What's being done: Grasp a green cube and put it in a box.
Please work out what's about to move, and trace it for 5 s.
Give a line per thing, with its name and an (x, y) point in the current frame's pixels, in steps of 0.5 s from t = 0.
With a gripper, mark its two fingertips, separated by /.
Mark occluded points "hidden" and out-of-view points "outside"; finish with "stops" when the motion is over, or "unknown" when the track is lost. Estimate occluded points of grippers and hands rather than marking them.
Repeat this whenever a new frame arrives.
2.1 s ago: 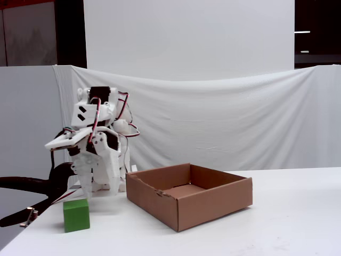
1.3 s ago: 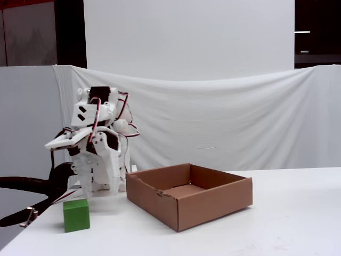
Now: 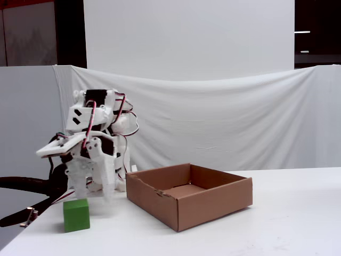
green cube: (76, 215) (76, 215) (76, 215) (76, 215) (76, 215) (76, 215) (76, 215) (76, 216) (74, 216) (70, 217) (67, 217)
white robot gripper: (83, 204)/(109, 202) (77, 189)/(110, 184) (60, 187)/(100, 186) (59, 195)/(100, 192) (57, 204)/(100, 199) (57, 213)/(100, 208) (59, 218)/(101, 212) (56, 219)/(95, 215) (55, 219)/(90, 215) (54, 220)/(86, 215) (52, 220)/(84, 215)

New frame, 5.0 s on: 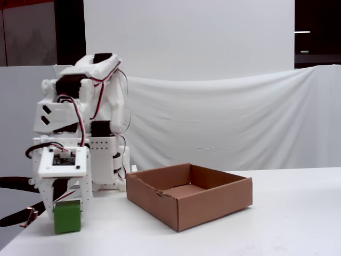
green cube: (67, 217) (80, 194) (108, 168) (137, 163) (164, 177) (168, 184) (168, 188) (168, 191) stops
white robot gripper: (52, 220)/(84, 215) (65, 196)/(95, 194) (95, 170)/(121, 162) (129, 164)/(147, 156) (160, 179)/(170, 170) (165, 188)/(174, 178) (162, 187)/(174, 179) (157, 185)/(175, 179) (144, 184)/(166, 179) (96, 189)/(124, 186) (77, 193)/(106, 191)

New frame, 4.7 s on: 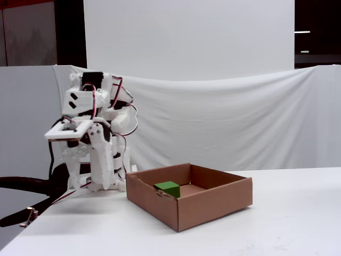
white robot gripper: (77, 190)/(107, 189) (78, 194)/(106, 193) (79, 198)/(105, 196) stops

